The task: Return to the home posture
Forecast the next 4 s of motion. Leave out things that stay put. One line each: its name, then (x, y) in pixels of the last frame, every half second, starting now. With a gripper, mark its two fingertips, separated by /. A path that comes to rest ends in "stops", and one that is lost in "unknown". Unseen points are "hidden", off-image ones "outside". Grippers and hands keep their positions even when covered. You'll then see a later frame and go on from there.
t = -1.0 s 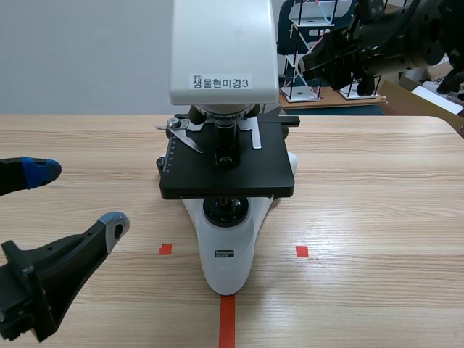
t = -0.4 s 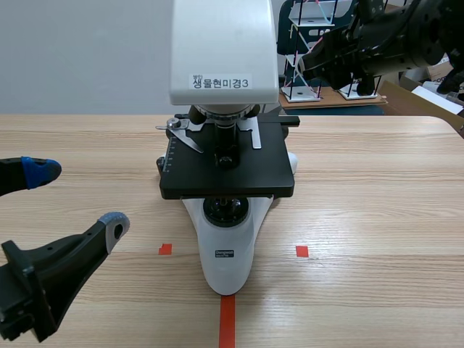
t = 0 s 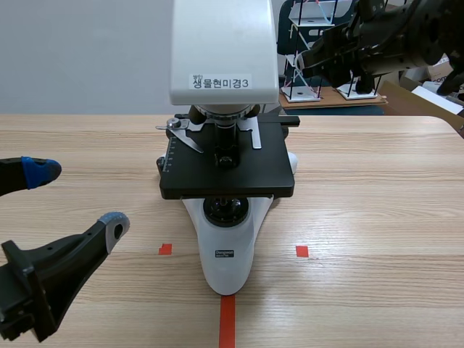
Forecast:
robot's right gripper: (306, 57)/(307, 57) (347, 62)/(347, 62) (328, 160)/(381, 120) (340, 213)/(405, 151) (328, 237)/(390, 161) stops

